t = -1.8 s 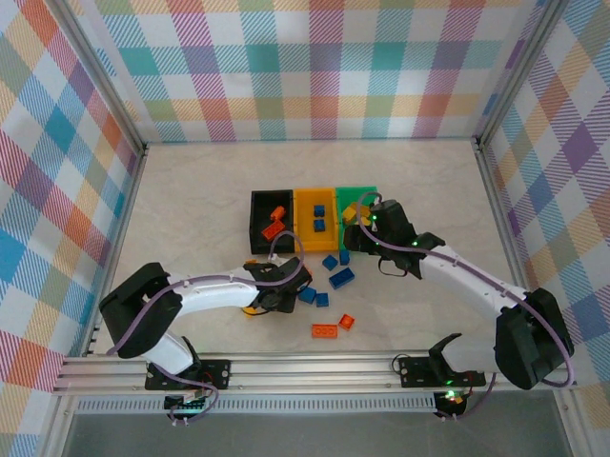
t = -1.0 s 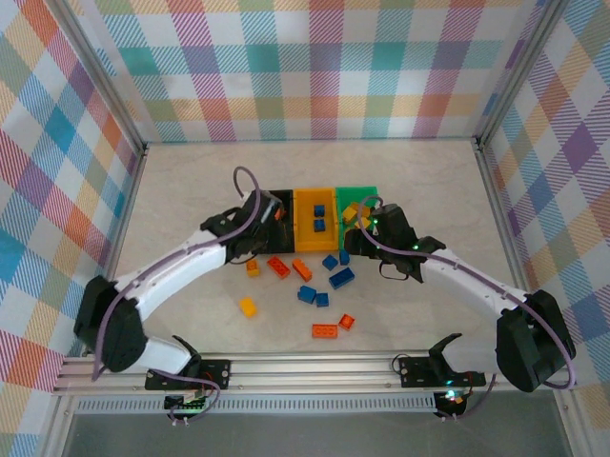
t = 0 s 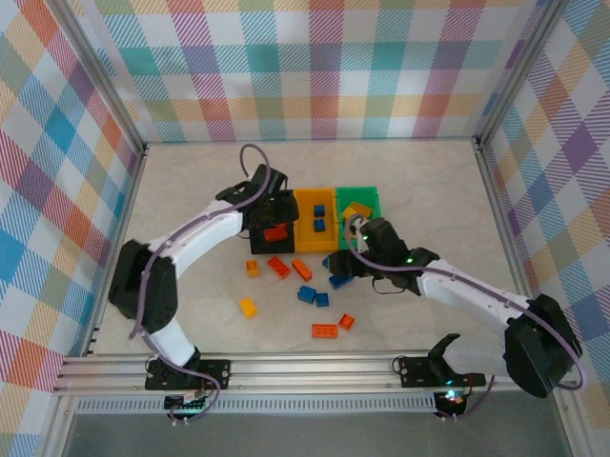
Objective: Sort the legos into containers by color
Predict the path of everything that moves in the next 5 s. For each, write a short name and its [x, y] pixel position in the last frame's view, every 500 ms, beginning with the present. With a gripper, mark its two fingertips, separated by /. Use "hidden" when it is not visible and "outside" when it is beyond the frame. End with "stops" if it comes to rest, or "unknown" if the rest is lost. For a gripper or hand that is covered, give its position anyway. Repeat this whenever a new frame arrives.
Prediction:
narrow orange brick: [301, 269] hidden hidden hidden hidden hidden [265, 228] stops
robot's left gripper: [262, 217]/[290, 211] [240, 251]/[272, 242] [230, 267]/[261, 257] [227, 268]/[258, 257] [224, 272]/[255, 261] [220, 275]/[252, 264] [220, 277]/[252, 265] [223, 278]/[254, 265] stops
robot's right gripper: [332, 263]/[354, 260] [298, 269]/[314, 263] [299, 272]/[306, 269] [305, 238]/[312, 236] [305, 223]/[312, 221] [269, 218]/[278, 214] [280, 230]/[302, 223] [295, 292]/[314, 279] [301, 294]/[310, 287] [299, 243]/[308, 238] [302, 213]/[315, 210]

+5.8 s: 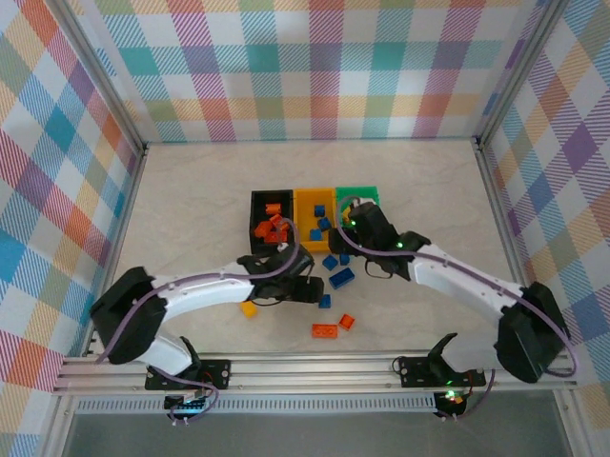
small blue brick: [324, 301] hidden hidden hidden hidden hidden [312, 220] stops
robot's left gripper: [290, 288]/[317, 291] [312, 293]/[331, 300] [310, 293]/[319, 296] [302, 220]/[312, 220] [305, 218]/[323, 218] [300, 251]/[328, 256] [312, 312]/[335, 334] [316, 317]/[333, 342] [320, 321]/[328, 334] [311, 302]/[318, 310] [270, 214]/[280, 214]
robot's right gripper: [335, 236]/[362, 234] [354, 246]/[382, 247] [355, 246]/[383, 247] [354, 249]/[383, 250] stops

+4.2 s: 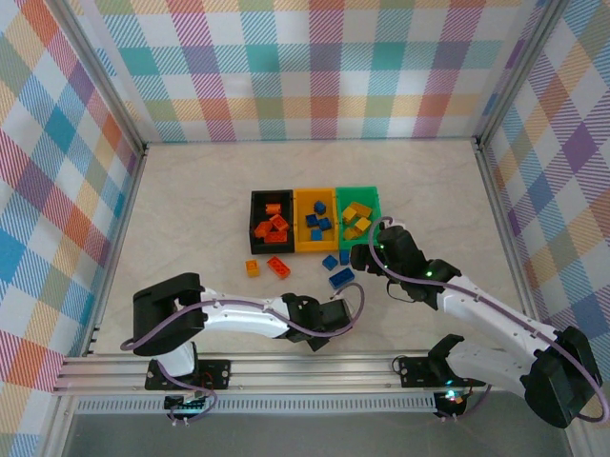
small yellow brick: hidden [248, 307] [248, 307] [248, 307] [247, 307] [243, 310] [259, 297] hidden [351, 223] stops
robot's left gripper: [318, 320]/[324, 329] [293, 260]/[302, 264] [269, 210]/[278, 209] [259, 217]/[286, 214] [227, 290]/[258, 282] [237, 308]/[253, 304] [269, 273]/[279, 271] [338, 208]/[348, 207] [339, 204]/[360, 204] [300, 207]/[334, 206] [246, 264]/[279, 258]
robot's right gripper: [357, 251]/[385, 254] [357, 250]/[385, 253] [357, 251]/[384, 253] [356, 251]/[384, 254] [355, 251]/[383, 254] [355, 251]/[382, 254] [359, 248]/[387, 251] [361, 250]/[389, 254] [362, 251]/[390, 255] [339, 272]/[367, 269] [325, 278]/[352, 271]

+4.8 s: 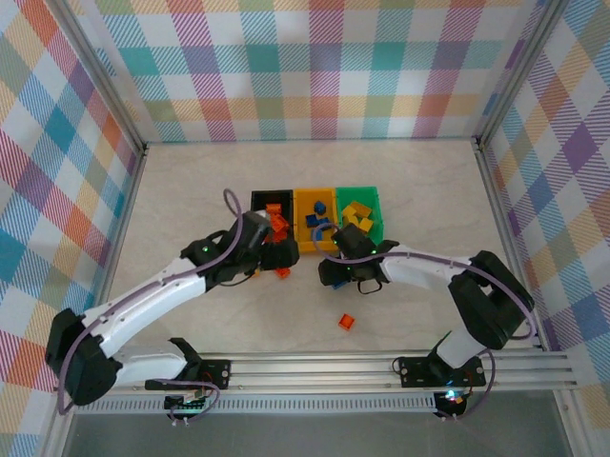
long blue brick: [341, 278] hidden hidden hidden [316, 222] [316, 222] [316, 222] [316, 222] [316, 222] hidden [316, 222]
small orange brick: [346, 322] [346, 322] [346, 322] [346, 322] [346, 322] [346, 322] [350, 324] hidden hidden hidden [265, 218]
robot's left gripper: [258, 254]/[292, 250] [236, 270]/[268, 261] [230, 283]/[261, 273] [229, 284]/[259, 273] [229, 282]/[260, 271] [230, 284]/[260, 273] [230, 284]/[260, 272] [231, 285]/[260, 273] [231, 286]/[260, 273] [224, 286]/[254, 273] [223, 290]/[253, 277]
robot's right gripper: [326, 274]/[354, 267] [328, 279]/[347, 272] [303, 228]/[323, 223] [302, 210]/[329, 205] [315, 242]/[343, 235] [339, 318]/[363, 308] [339, 325]/[354, 316] [337, 331]/[355, 321] [341, 327]/[351, 321] [271, 233]/[282, 229] [258, 210]/[277, 204]

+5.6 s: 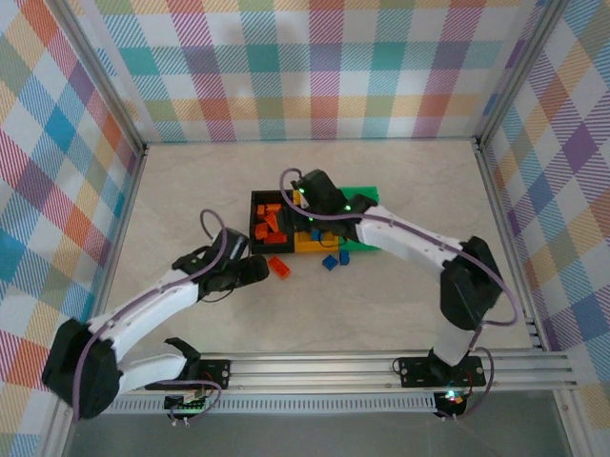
robot's left gripper: [236, 276]/[261, 268] [243, 266]/[257, 264] [262, 250]/[269, 249] [334, 204]/[341, 203] [345, 200]/[365, 198] [309, 211]/[341, 207] [259, 266]/[289, 261] [250, 270]/[280, 263] [241, 274]/[273, 267] [234, 281]/[265, 272] [232, 284]/[263, 275]
robot's right gripper: [282, 221]/[306, 215] [310, 247]/[334, 242] [332, 248]/[359, 245] [353, 260]/[380, 260] [355, 263]/[382, 263] [342, 268]/[363, 266] [336, 252]/[353, 252] [342, 256]/[351, 256] [340, 244]/[348, 243] [305, 202]/[312, 201] [303, 206]/[327, 204]

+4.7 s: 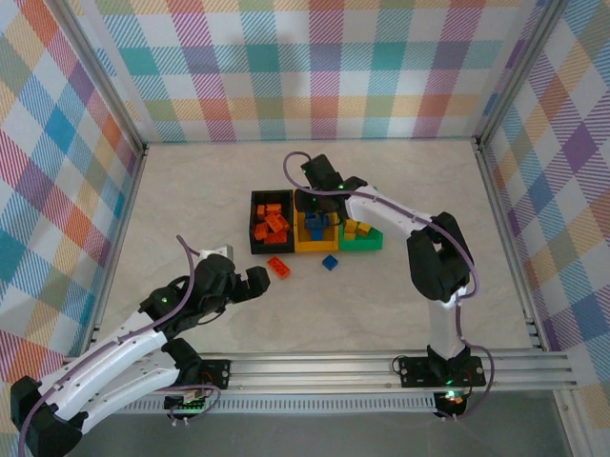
small blue brick: [330, 262] [330, 262] hidden hidden hidden hidden hidden hidden [315, 208] stops
robot's left gripper: [232, 284]/[263, 275] [231, 285]/[262, 276] [230, 288]/[260, 278] [229, 288]/[259, 278] [229, 289]/[259, 279] [229, 290]/[259, 280] [229, 290]/[259, 279] [245, 280]/[273, 274] [263, 269]/[293, 265] [265, 268]/[281, 267] [266, 272]/[275, 271]
robot's right gripper: [301, 201]/[317, 199] [309, 227]/[335, 223] [316, 264]/[342, 259] [321, 262]/[340, 259] [329, 264]/[340, 261] [318, 231]/[329, 229] [307, 204]/[324, 203] [312, 209]/[337, 206] [329, 233]/[353, 232] [332, 237]/[357, 235] [333, 237]/[358, 236]

